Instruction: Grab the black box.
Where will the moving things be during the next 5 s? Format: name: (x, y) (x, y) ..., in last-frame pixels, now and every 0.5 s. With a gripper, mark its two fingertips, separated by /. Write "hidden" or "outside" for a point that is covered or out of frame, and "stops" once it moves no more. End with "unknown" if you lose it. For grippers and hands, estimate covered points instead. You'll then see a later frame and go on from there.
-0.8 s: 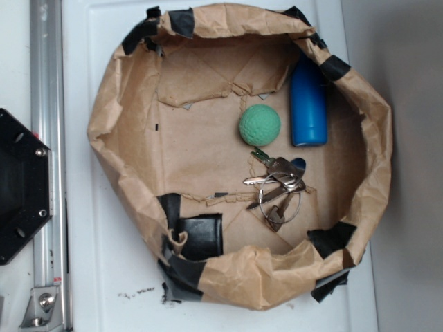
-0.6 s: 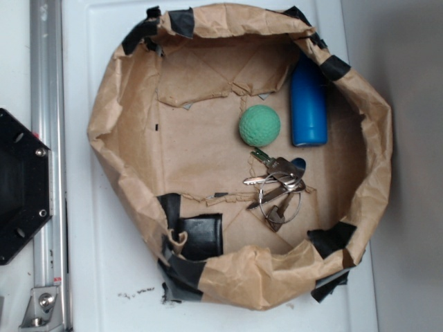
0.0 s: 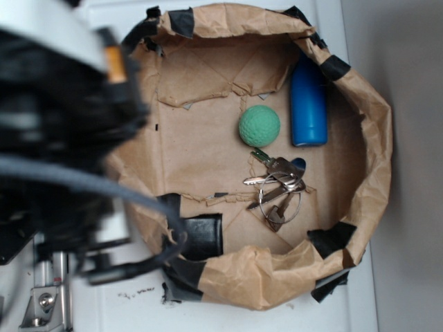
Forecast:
black robot gripper: (73, 156)/(132, 156) (170, 142)/(232, 142) (175, 144)/(235, 144) (179, 145)/(238, 145) (192, 159)/(246, 161) (203, 178)/(250, 182) (194, 201)/(238, 209) (186, 225)/(227, 236) (182, 223)/(223, 231) (180, 199)/(223, 201) (182, 147)/(226, 143)

